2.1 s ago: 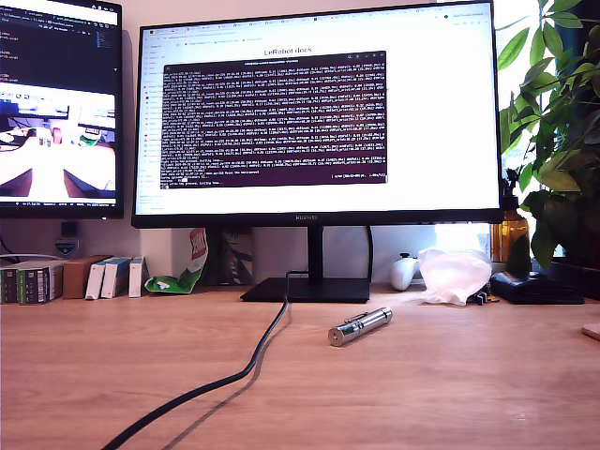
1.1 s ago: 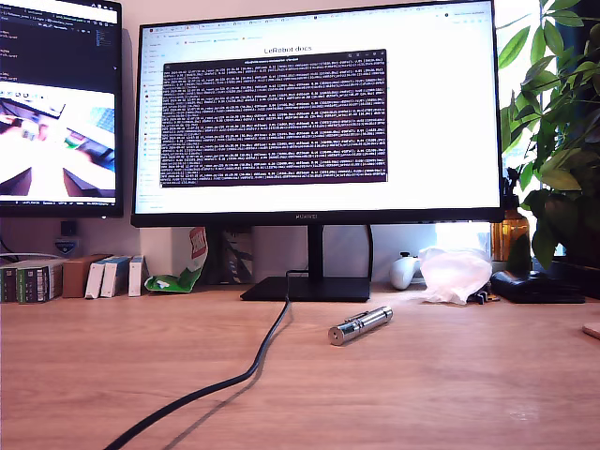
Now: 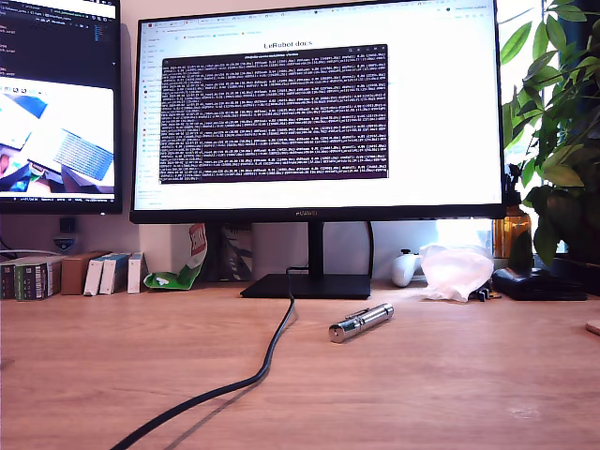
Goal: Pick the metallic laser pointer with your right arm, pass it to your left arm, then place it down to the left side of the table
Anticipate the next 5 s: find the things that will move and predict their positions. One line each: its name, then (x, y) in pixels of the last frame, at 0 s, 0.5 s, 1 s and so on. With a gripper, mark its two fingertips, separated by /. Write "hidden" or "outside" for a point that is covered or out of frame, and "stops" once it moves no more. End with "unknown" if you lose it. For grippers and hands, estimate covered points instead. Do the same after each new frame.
right gripper: outside outside (499, 128)/(503, 132) (417, 191)/(423, 196) (385, 231)/(403, 245) (354, 272)/(382, 294) (339, 285)/(365, 306) (328, 285)/(354, 305) (328, 291)/(354, 311) (335, 305)/(360, 326) (336, 314)/(359, 336)

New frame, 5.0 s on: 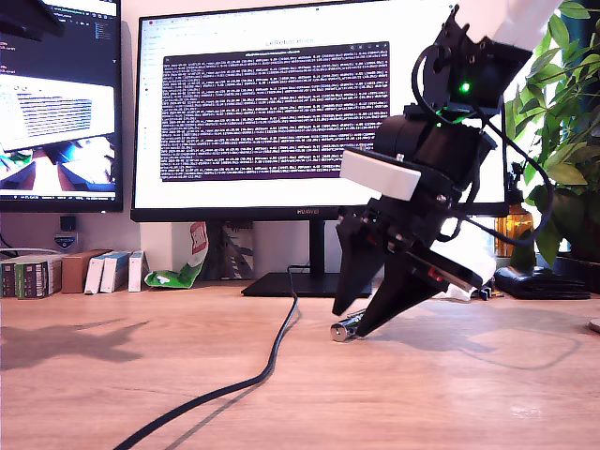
metallic laser pointer: (362, 323) (350, 314) (337, 305) (228, 88) hidden hidden hidden hidden hidden hidden (66, 20)
left gripper: (40, 39)/(63, 35) (40, 40)/(63, 35) (40, 40)/(63, 36) (75, 29)/(104, 25) outside outside outside outside outside outside (68, 47)/(80, 46)
right gripper: (336, 314)/(359, 336) (316, 306)/(332, 322) (296, 298)/(306, 308) (199, 56)/(209, 62) outside outside outside outside outside outside (279, 40)/(287, 44)

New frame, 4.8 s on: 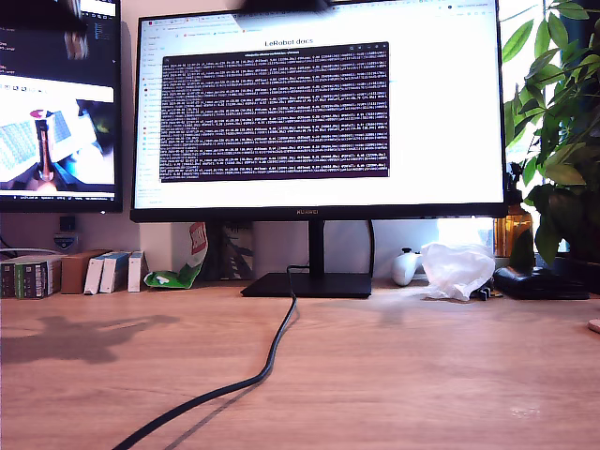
metallic laser pointer: (72, 11) (57, 33) (43, 69) (42, 70) (42, 93) (44, 215) (50, 268) (49, 306) (51, 321) (54, 330) (56, 335)
left gripper: (75, 29)/(87, 28) (58, 73)/(70, 72) (40, 112)/(50, 112) (39, 113)/(51, 113) (36, 137)/(47, 138) (25, 249)/(40, 252) (24, 292)/(41, 296) (21, 320)/(38, 325) (14, 303)/(33, 306) (7, 274)/(28, 275) (25, 204)/(38, 204)
right gripper: (235, 8)/(247, 12) (344, 88)/(349, 91) (407, 103)/(411, 105) (462, 29)/(467, 31) (515, 29)/(519, 30) outside outside outside outside outside outside

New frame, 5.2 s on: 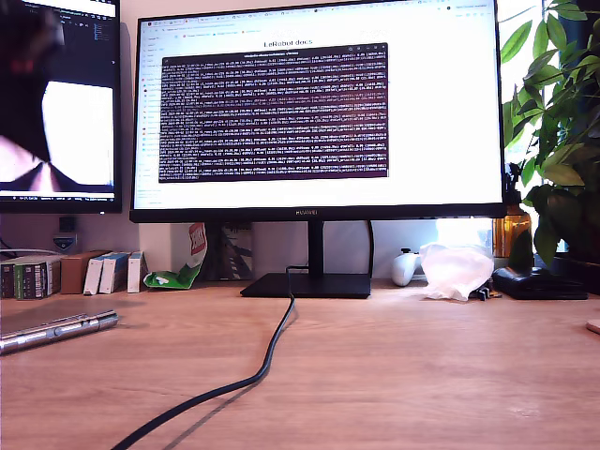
left gripper: (43, 161)/(49, 161) (71, 98)/(76, 97) outside outside outside outside outside outside outside outside outside

